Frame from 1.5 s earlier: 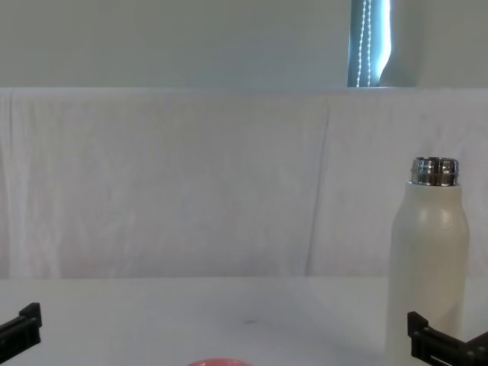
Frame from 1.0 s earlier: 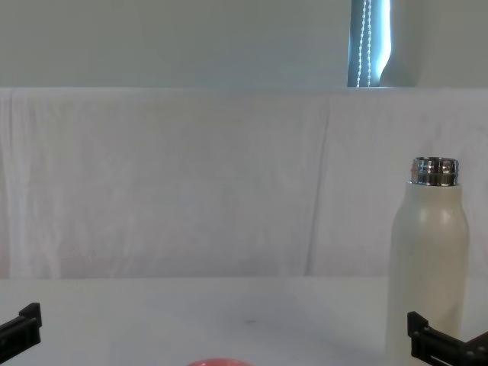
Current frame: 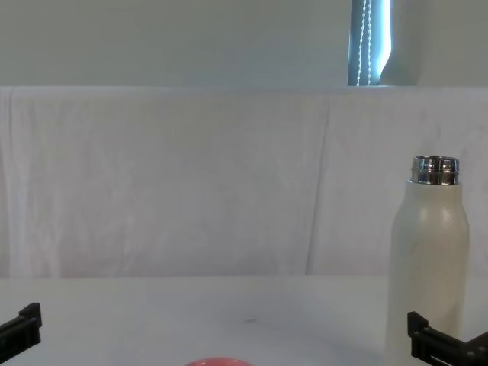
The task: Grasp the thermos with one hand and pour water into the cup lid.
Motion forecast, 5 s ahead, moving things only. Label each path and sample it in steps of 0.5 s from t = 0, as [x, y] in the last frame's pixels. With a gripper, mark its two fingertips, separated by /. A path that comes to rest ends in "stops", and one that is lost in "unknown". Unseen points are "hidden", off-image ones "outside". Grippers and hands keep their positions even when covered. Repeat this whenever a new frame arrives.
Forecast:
right gripper: [412, 323]/[486, 310] [412, 323]/[486, 310] [412, 323]/[486, 310] [412, 323]/[486, 310] [411, 325]/[486, 311] [413, 330]/[486, 318] [415, 332]/[485, 323] [411, 328]/[477, 316] [408, 326]/[473, 313] [402, 318]/[467, 308] [399, 308]/[464, 300]

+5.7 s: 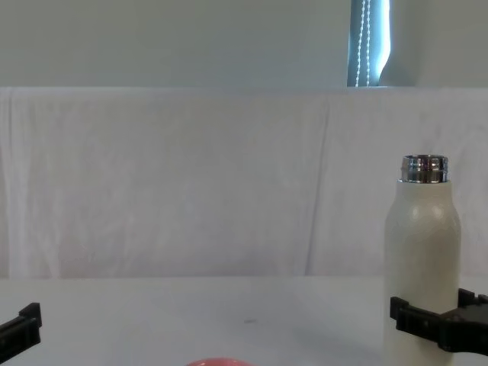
cream thermos with steel neck: [422, 275] [426, 275] [427, 274] [426, 274] [425, 274] [425, 274] [425, 274] [425, 274] [424, 266] [431, 245] [440, 234]
right gripper: [393, 307]/[461, 298] [392, 307]/[463, 300] [389, 303]/[459, 297] [385, 301]/[456, 296] [384, 300]/[454, 296] [384, 300]/[454, 296] [384, 300]/[454, 296] [384, 300]/[454, 296] [383, 291]/[454, 283] [393, 273]/[464, 254] [408, 271]/[476, 233]

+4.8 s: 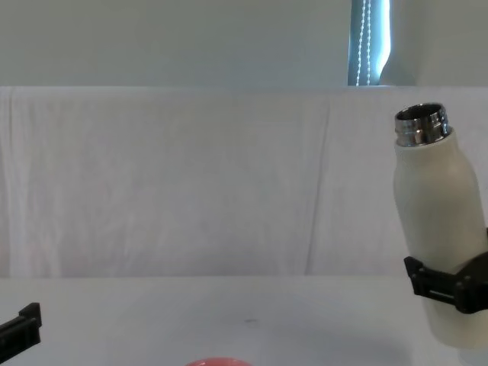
cream thermos with steel neck: [443, 233] [434, 235] [423, 242] [407, 255] [392, 268] [376, 281] [356, 296] [343, 297] [337, 301] [338, 302] [341, 300]
right gripper: [409, 267]/[478, 239] [407, 276]/[473, 225] [404, 287]/[463, 220] [398, 303]/[447, 227] [393, 318]/[432, 233] [381, 331]/[414, 242] [365, 343]/[392, 251] [354, 343]/[376, 250] [350, 345]/[369, 251] [352, 346]/[370, 253] [354, 344]/[373, 252]

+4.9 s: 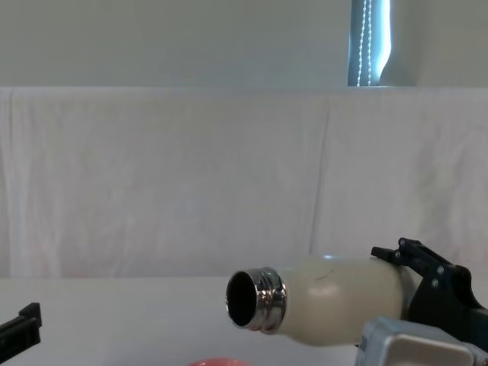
cream thermos with steel neck: [341, 300] [343, 301] [343, 299] [341, 302] [339, 307] [336, 311] [329, 309] [322, 306] [319, 304] [321, 305] [323, 310]
right gripper: [354, 344]/[373, 252] [355, 345]/[375, 253] [355, 342]/[375, 251] [354, 346]/[373, 253] [356, 350]/[370, 256] [357, 352]/[366, 258] [352, 350]/[358, 255] [346, 347]/[350, 250] [344, 345]/[346, 248] [345, 345]/[347, 249] [348, 349]/[348, 253]

